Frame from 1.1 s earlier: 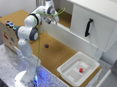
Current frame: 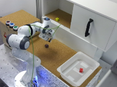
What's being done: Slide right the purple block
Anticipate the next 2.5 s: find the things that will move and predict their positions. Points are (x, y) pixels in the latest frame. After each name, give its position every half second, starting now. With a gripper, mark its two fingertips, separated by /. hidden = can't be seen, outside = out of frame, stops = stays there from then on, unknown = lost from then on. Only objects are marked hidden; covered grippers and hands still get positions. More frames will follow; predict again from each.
gripper: (51, 39)/(46, 37) (46, 41)/(41, 39) (43, 41)/(40, 40) (42, 41)/(42, 40) (44, 42)/(44, 42) (47, 43)/(47, 43)

